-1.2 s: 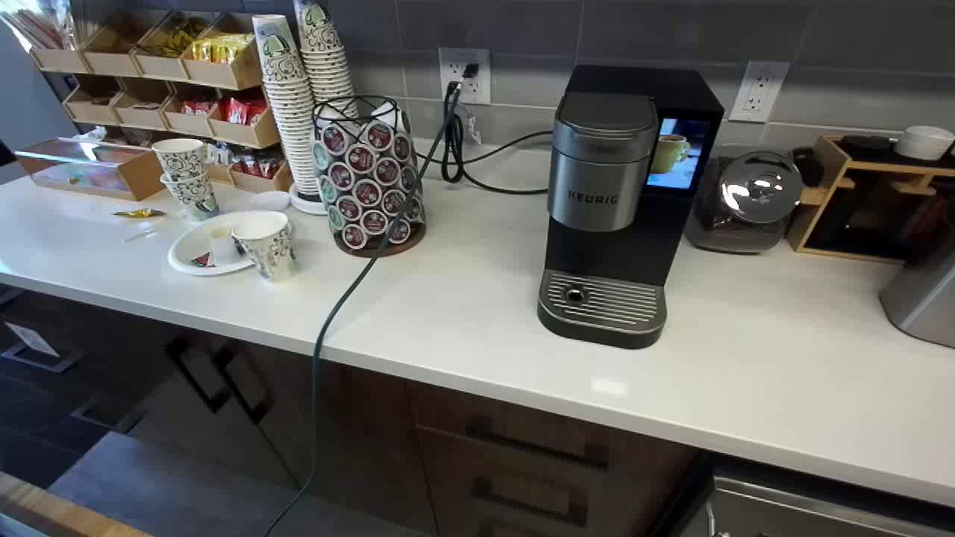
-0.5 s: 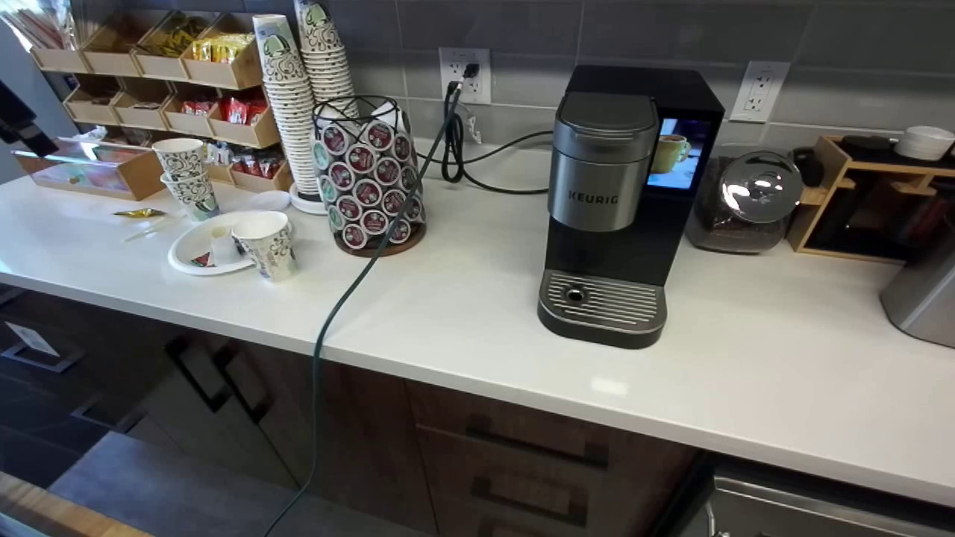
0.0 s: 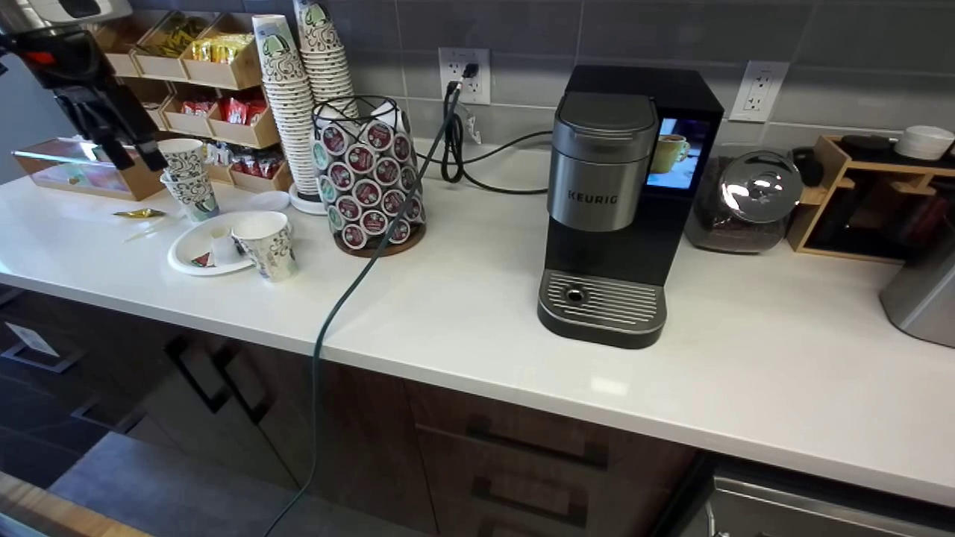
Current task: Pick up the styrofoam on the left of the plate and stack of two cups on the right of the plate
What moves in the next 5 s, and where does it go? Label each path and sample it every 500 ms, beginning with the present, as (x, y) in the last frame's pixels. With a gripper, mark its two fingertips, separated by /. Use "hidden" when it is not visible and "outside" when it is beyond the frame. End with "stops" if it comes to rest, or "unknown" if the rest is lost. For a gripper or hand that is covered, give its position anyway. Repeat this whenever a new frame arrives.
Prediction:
white patterned disposable cup: (267, 245) (267, 245) (267, 245) (267, 245) (267, 245) (267, 245) (265, 246) (205, 198) (137, 143) (107, 122) (106, 82)
gripper: (159, 169)/(127, 168) (179, 170)/(144, 171) (225, 177)/(184, 179) (244, 200)/(205, 199) (256, 225)/(225, 218) (251, 230)/(235, 224) (246, 226)/(245, 226) (223, 185)/(222, 184) (98, 122)/(95, 123) (61, 98)/(58, 99) (63, 62)/(61, 62)

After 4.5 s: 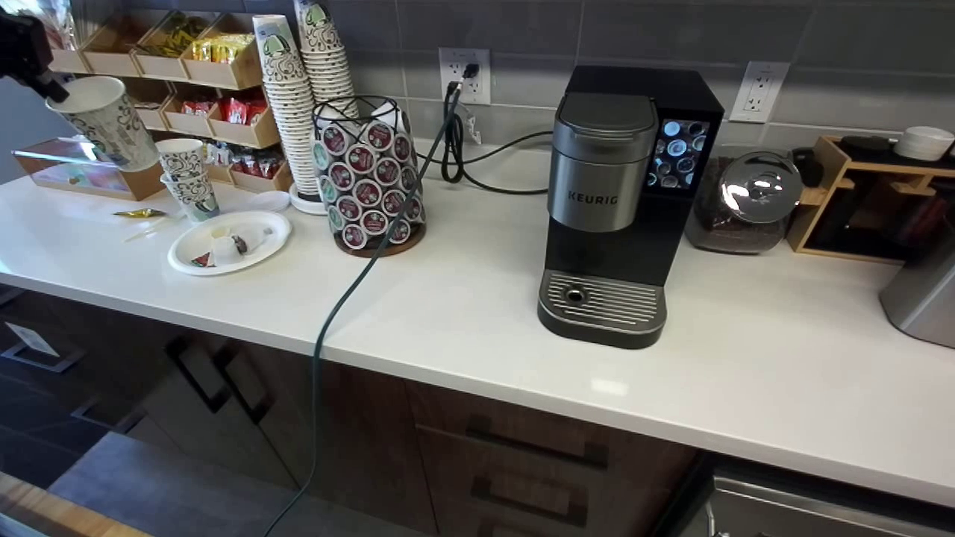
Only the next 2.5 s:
white patterned disposable cup: (106, 121) (106, 79) (125, 92) (146, 109) (163, 135) (179, 161)
gripper: (61, 99)/(59, 99) (63, 60)/(61, 61) (90, 77)/(88, 78) (113, 96)/(111, 96) (124, 104)/(115, 106) (131, 92)/(93, 102)

